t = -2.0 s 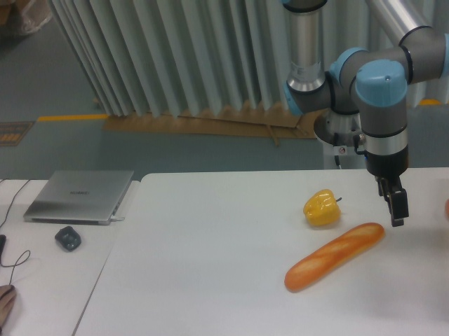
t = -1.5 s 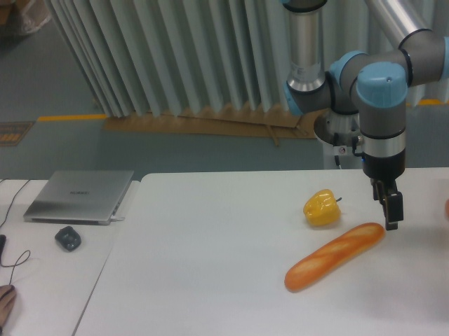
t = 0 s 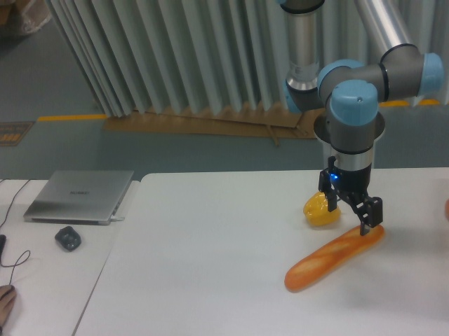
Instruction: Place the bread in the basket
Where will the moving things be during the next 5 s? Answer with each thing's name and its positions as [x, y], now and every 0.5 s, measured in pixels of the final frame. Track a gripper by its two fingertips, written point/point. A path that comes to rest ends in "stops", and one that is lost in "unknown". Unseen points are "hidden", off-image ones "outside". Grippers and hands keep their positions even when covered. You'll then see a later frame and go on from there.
gripper: [357, 234]/[327, 212] [385, 229]/[355, 210] [360, 237]/[331, 215] [345, 244]/[318, 221] [347, 260]/[320, 237] [349, 261]/[323, 240] [340, 272]/[316, 249] [336, 278]/[314, 254] [331, 275]/[312, 250] [329, 275]/[311, 250] [330, 278]/[311, 252]

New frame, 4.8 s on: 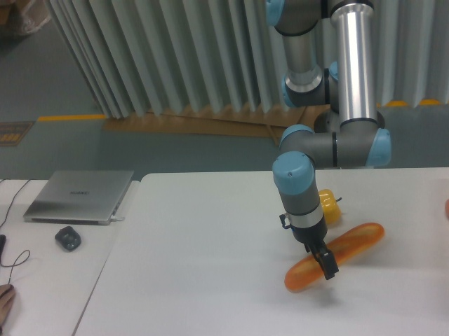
orange baguette bread: [335, 257] [335, 257] [335, 258] [336, 258] [338, 257] [342, 255] [347, 246] [369, 224] [391, 208] [414, 199] [440, 192]
gripper: [329, 277]/[311, 252] [330, 280]/[311, 255] [329, 280]/[313, 258] [327, 278]/[316, 263] [327, 275]/[321, 265] [330, 270]/[324, 261] [336, 257]/[329, 248] [349, 236]/[343, 227] [380, 215]/[374, 205] [405, 207]/[401, 198] [434, 198]/[431, 189]

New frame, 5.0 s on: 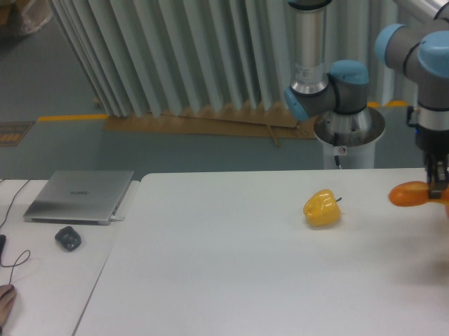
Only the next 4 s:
gripper: [434, 198]/[431, 189] outside outside outside outside outside outside outside outside

